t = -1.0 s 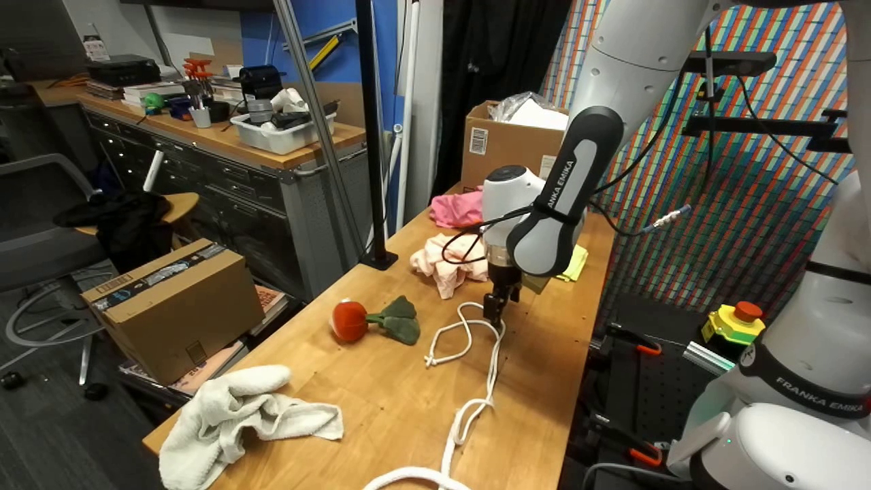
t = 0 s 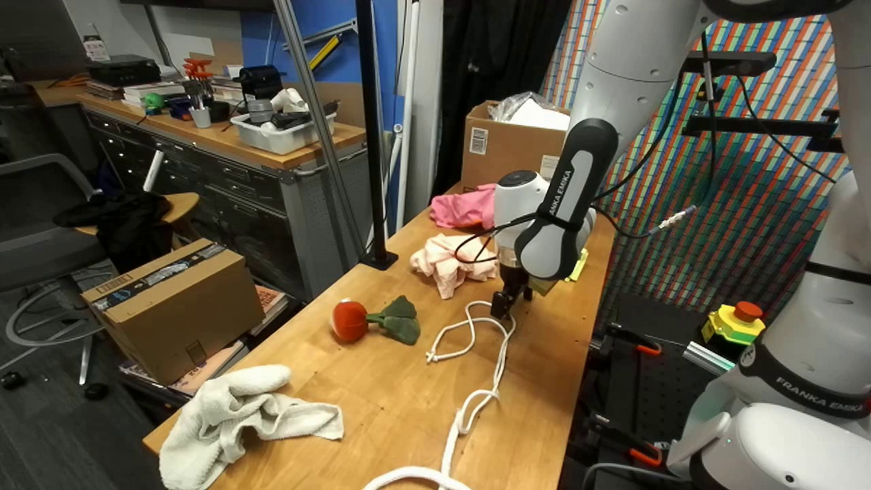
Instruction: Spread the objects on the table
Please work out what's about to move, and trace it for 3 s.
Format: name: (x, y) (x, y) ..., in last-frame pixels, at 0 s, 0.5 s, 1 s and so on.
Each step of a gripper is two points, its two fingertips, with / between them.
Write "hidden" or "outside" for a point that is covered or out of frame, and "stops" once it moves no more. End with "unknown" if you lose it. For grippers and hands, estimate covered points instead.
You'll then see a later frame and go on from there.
thin white rope: (482, 354) (490, 348) (497, 342) stops
gripper: (527, 299)/(507, 321) (541, 298)/(518, 318) (552, 297)/(528, 315) (555, 293)/(534, 313) (545, 268)/(534, 294) (516, 234)/(514, 263) (495, 190)/(498, 217)

